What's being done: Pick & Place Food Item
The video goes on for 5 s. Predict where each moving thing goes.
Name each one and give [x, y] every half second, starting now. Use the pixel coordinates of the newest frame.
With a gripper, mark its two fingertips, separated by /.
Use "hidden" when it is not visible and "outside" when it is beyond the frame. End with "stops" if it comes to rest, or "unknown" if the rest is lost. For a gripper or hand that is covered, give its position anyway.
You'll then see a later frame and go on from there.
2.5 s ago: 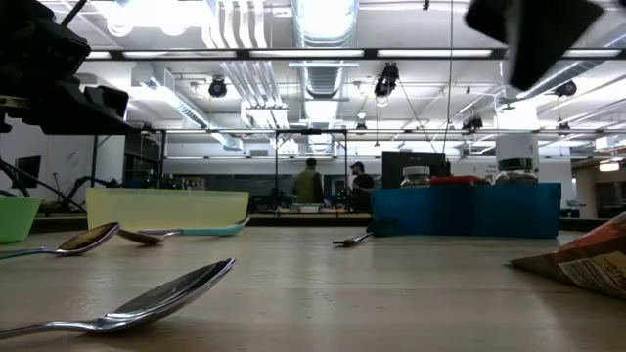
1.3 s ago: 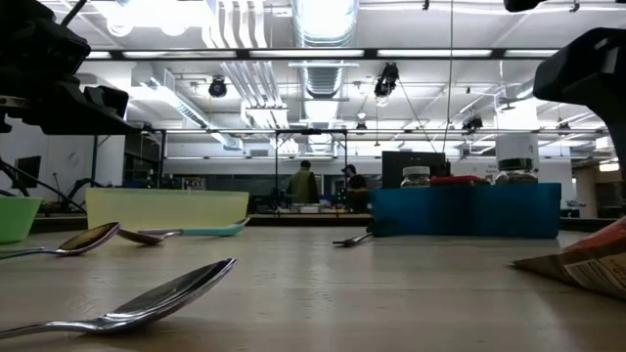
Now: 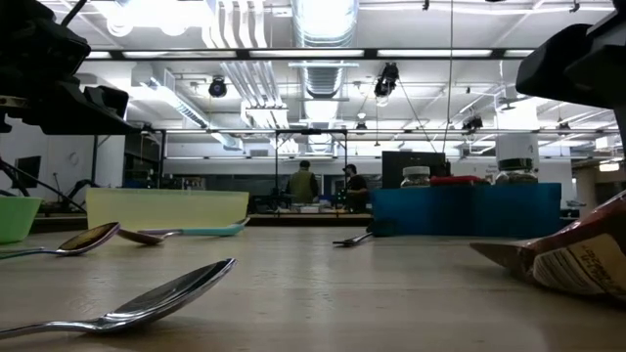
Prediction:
red snack packet: [577, 250] [533, 96] [432, 8] [424, 6] [432, 76] [431, 105] [426, 126] [420, 147] [415, 176] [412, 185] hidden
robot's right gripper: outside [621, 75]/[596, 83] outside outside [427, 71]/[427, 72] [422, 101]/[423, 101] [414, 129]/[416, 129] [415, 151]/[417, 151] [405, 183]/[408, 181] [398, 186]/[404, 182] [394, 189]/[406, 181]

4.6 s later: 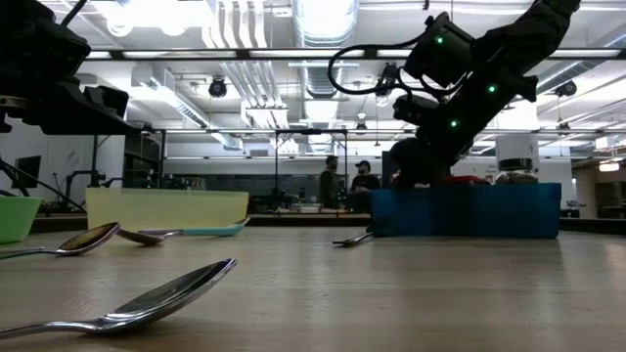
robot's right gripper: [397, 187]/[404, 182] [394, 189]/[406, 181] [383, 182]/[399, 173] [377, 160]/[395, 157] [357, 42]/[359, 62] outside/[375, 23] [476, 0]/[447, 30] [521, 33]/[486, 59] [528, 58]/[495, 82] [535, 64]/[501, 87] [535, 65]/[501, 88]

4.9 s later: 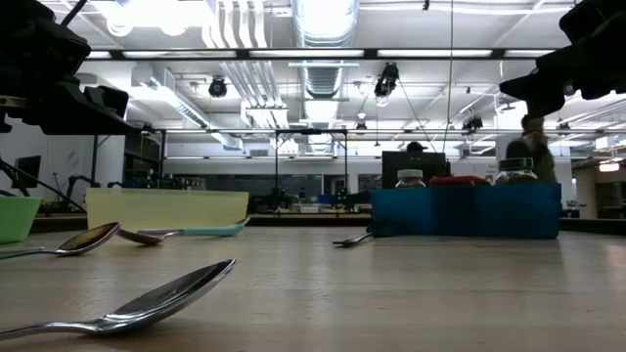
robot's left gripper: [128, 132]/[128, 132] [128, 132]/[128, 132] [130, 118]/[130, 118] [180, 79]/[180, 79] [175, 130]/[176, 129] [170, 169]/[194, 155] [169, 221]/[186, 220] [173, 233]/[187, 234] [168, 245]/[182, 247] [175, 245]/[179, 245] [178, 244]/[179, 244]

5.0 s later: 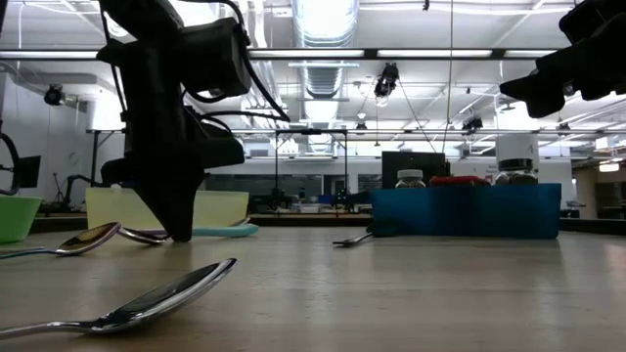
teal-handled spoon: [188, 234] [206, 190] [201, 133] [185, 130] [157, 158] [143, 177] [133, 192] [123, 207] [124, 215] [125, 223] [125, 223]
yellow plastic bin: [167, 210] [167, 210] [167, 210] [167, 210] [167, 210] [162, 209] [155, 208] [148, 206] stops
robot's left gripper: [178, 244]/[179, 244] [203, 195]/[204, 195] [199, 135]/[200, 135] [184, 132]/[185, 132] [157, 160]/[158, 160] [127, 192]/[128, 192] [115, 203]/[116, 203] [121, 203]/[134, 203] [147, 199]/[169, 197] [184, 176]/[202, 172] [186, 190]/[203, 187]

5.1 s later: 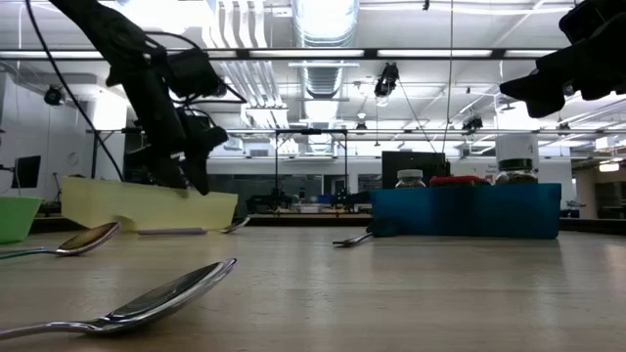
teal-handled spoon: [125, 223] [131, 224] [142, 223] hidden hidden hidden hidden hidden hidden hidden hidden
yellow plastic bin: [148, 206] [153, 207] [165, 209] [174, 209] stops
robot's left gripper: [187, 196]/[204, 194] [200, 206]/[202, 206] [214, 201]/[214, 201] [205, 205]/[206, 205] [204, 204]/[210, 206] [208, 167]/[221, 162] [206, 163]/[221, 156] [200, 203]/[216, 205] [193, 230]/[210, 235] [200, 232]/[208, 234] [209, 231]/[209, 231]

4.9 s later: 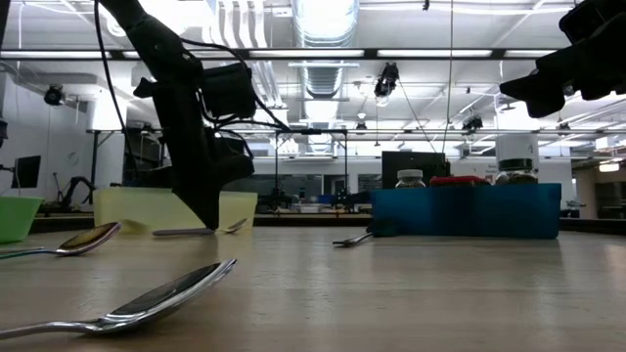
lilac-handled spoon: [201, 230] [201, 230] [207, 231] [208, 231] [206, 231] [206, 231] [206, 231] [206, 231] [209, 231] [209, 225] [209, 218]
robot's left gripper: [209, 231]/[209, 231] [210, 231]/[210, 231] [218, 228]/[218, 228] [218, 228]/[219, 228] [222, 224]/[231, 225] [246, 207]/[255, 206] [232, 228]/[245, 231] [226, 234]/[240, 236] [225, 236]/[231, 237] [228, 236]/[228, 236] [229, 228]/[230, 228]

